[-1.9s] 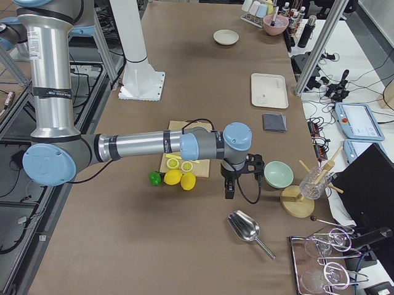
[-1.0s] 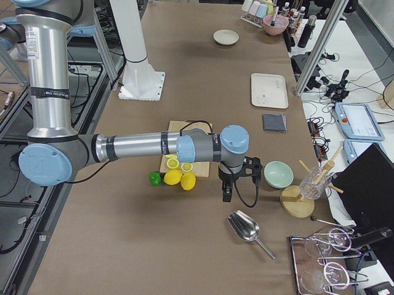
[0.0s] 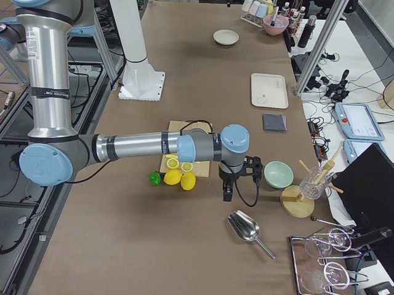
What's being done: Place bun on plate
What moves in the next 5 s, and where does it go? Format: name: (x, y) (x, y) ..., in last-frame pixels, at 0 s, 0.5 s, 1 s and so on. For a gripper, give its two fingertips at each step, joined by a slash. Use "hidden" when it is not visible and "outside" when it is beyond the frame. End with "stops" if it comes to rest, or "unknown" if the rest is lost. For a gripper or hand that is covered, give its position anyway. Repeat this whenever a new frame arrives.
round cream plate: (226, 37) (226, 37) (226, 37) (226, 37) (226, 37) (230, 40) (233, 46) (227, 64) (219, 78) (215, 83) (213, 86)
robot's left gripper: (228, 2)/(225, 8) (228, 14)/(225, 19) (228, 25)/(226, 30) (226, 29)/(224, 33) (225, 31)/(223, 34) (226, 32)/(226, 33) (231, 37)/(231, 38) (225, 57)/(225, 57) (216, 71)/(216, 71) (214, 75)/(214, 75) (212, 77)/(212, 77)
robot's right gripper: (227, 177)/(226, 198) (227, 173)/(227, 193) (226, 170)/(227, 190) (225, 170)/(227, 189) (224, 170)/(226, 189) (224, 167)/(226, 185) (223, 142)/(224, 159) (209, 124)/(213, 139) (196, 124)/(201, 136) (190, 126)/(195, 138) (189, 132)/(194, 142)

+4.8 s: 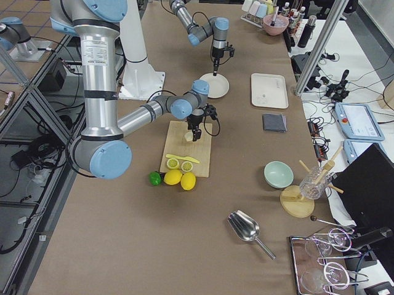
small pale bun: (191, 136) (191, 135) (196, 125) (209, 100) (216, 85) stops
robot's left gripper: (213, 76)/(213, 77) (213, 76)/(212, 77) (218, 65)/(218, 70) (221, 46)/(220, 51) (225, 31)/(223, 36) (226, 30)/(224, 35) (226, 29)/(224, 34) (229, 22)/(227, 27) (230, 4)/(226, 10) (221, 3)/(219, 8) (220, 3)/(217, 8)
robot's right gripper: (189, 130)/(194, 141) (189, 134)/(193, 142) (195, 126)/(196, 127) (211, 95)/(212, 96) (219, 86)/(219, 87) (218, 86)/(218, 87) (217, 81)/(218, 89) (224, 91)/(225, 103) (237, 146)/(244, 162) (233, 197)/(239, 219) (229, 201)/(235, 223)

